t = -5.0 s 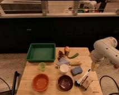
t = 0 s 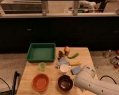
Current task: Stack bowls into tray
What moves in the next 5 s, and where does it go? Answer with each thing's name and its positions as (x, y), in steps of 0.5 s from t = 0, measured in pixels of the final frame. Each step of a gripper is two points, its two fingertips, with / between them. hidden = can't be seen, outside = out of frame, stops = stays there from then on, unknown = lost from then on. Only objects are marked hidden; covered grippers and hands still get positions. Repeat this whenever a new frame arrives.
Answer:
robot's right gripper: (83, 90)/(71, 78) (81, 90)/(69, 78) (80, 90)/(68, 79) (79, 90)/(68, 79) (78, 91)/(67, 79) (78, 91)/(67, 79) (78, 92)/(68, 80) (78, 92)/(68, 80) (78, 92)/(68, 80) (78, 92)/(69, 81) (79, 93)/(69, 81)

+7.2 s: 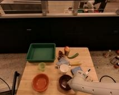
dark purple bowl: (66, 83) (66, 83) (67, 83) (67, 83) (68, 83) stops
robot's right gripper: (75, 90)/(68, 83) (72, 87)/(70, 85) (73, 88)/(72, 87) (74, 90)/(73, 88) (75, 89)/(68, 82) (77, 91)/(67, 81) (78, 90)/(68, 82) (79, 92)/(68, 81) (80, 92)/(69, 82) (80, 93)/(69, 82) (81, 93)/(70, 83)

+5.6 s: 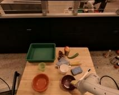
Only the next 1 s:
robot's right gripper: (82, 94)/(71, 83) (77, 90)/(72, 85) (75, 87)/(74, 86)

